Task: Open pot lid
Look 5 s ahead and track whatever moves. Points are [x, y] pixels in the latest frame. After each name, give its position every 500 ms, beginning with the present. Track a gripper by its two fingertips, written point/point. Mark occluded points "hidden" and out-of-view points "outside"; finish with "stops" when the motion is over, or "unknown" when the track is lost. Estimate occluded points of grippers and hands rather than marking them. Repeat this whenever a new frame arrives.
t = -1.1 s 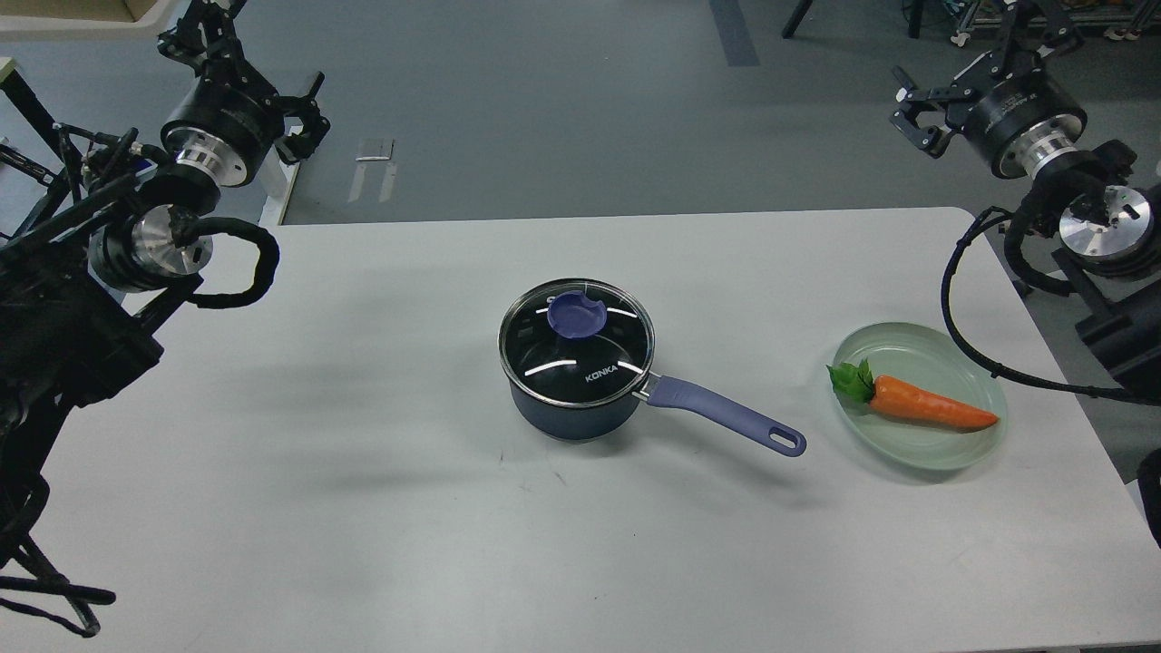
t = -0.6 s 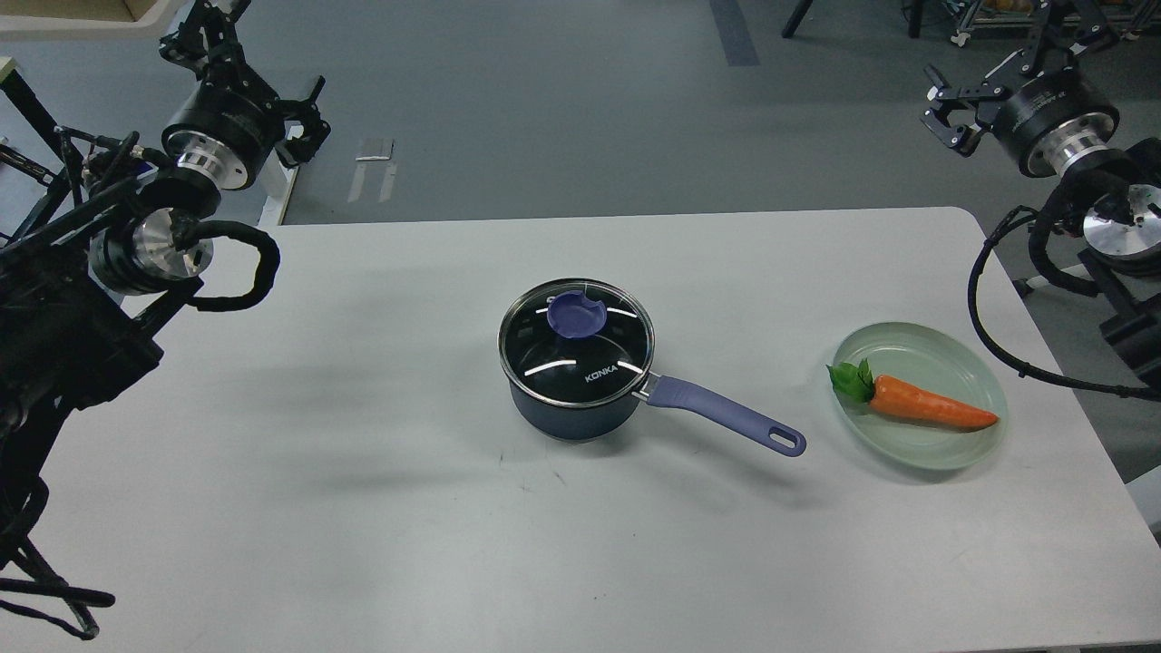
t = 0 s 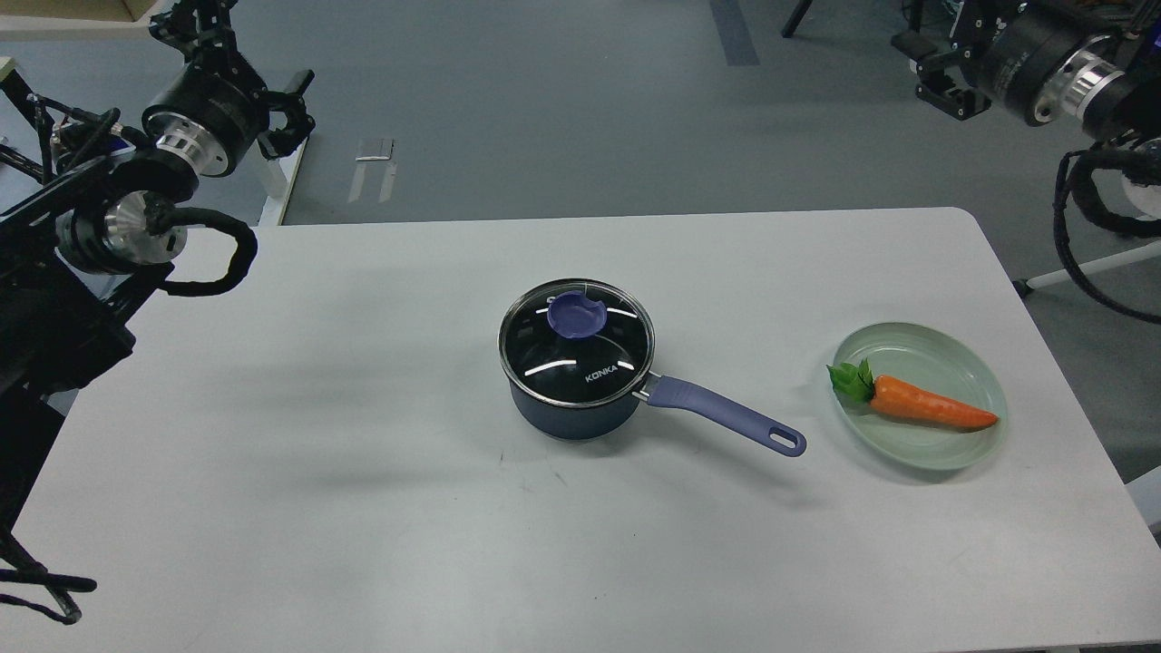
glass lid with blue knob: [577, 341] [577, 341] [577, 341] [577, 341] [577, 341] [576, 341] [571, 339] [569, 339] [566, 339] [564, 342] [546, 336]
robot's left gripper: outside/[299, 68] outside/[291, 62] outside/[289, 59] outside/[272, 57] outside/[304, 66] [469, 9]/[453, 76] [608, 248]/[557, 209] [611, 315]/[566, 264] [611, 342]/[570, 289] [606, 335]/[572, 294] [595, 320]/[576, 297]
robot's right gripper: outside/[894, 31] [714, 166]/[775, 169] [681, 392]/[718, 343] [696, 431]/[718, 392] [707, 424]/[715, 411] [708, 418]/[712, 412] [702, 411]/[706, 405] [701, 413]/[704, 407] stops

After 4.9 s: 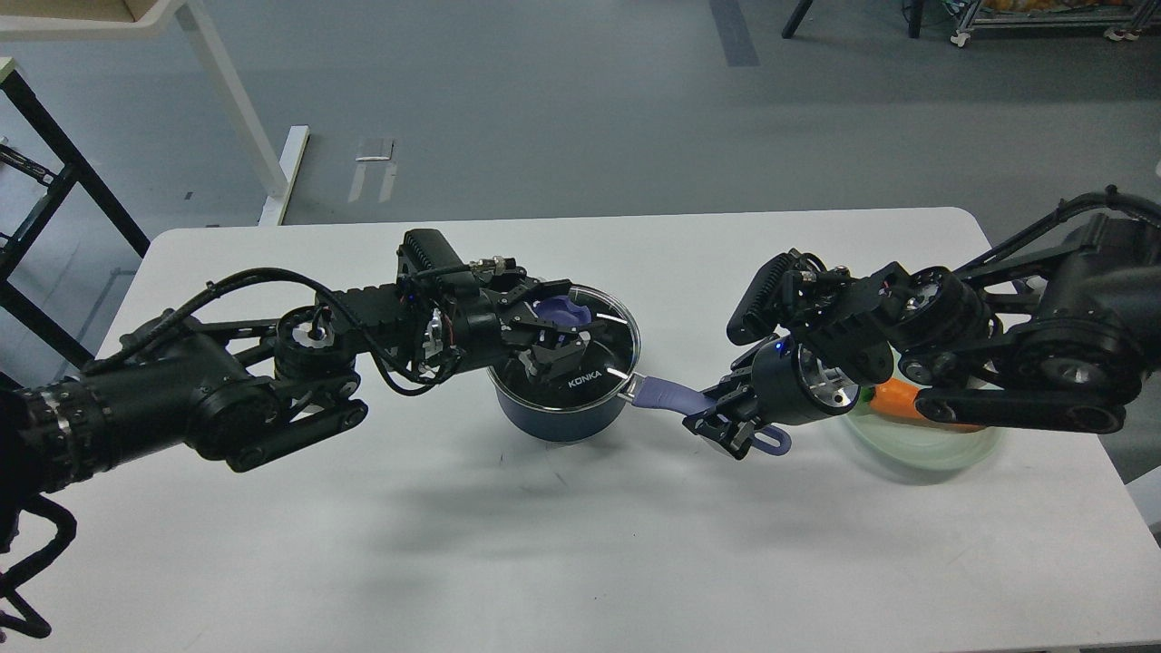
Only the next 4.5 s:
glass lid with blue knob: [564, 345] [457, 295] [307, 348] [281, 369] stops
robot's left gripper: [597, 323]/[578, 299] [504, 263]/[483, 242] [330, 317]/[308, 300] [301, 350]/[277, 333] [308, 349]/[259, 318] [279, 212]/[215, 204] [245, 55]/[229, 115] [283, 12]/[309, 91] [284, 38]/[337, 111] [255, 21]/[320, 91]
robot's right gripper: [693, 418]/[697, 410] [698, 419]/[702, 411] [704, 417]/[708, 410] [706, 419]/[710, 412] [703, 425]/[719, 400] [687, 404]/[730, 354] [675, 154]/[729, 166] outside/[883, 50] outside/[937, 55] [1019, 7]/[925, 65]

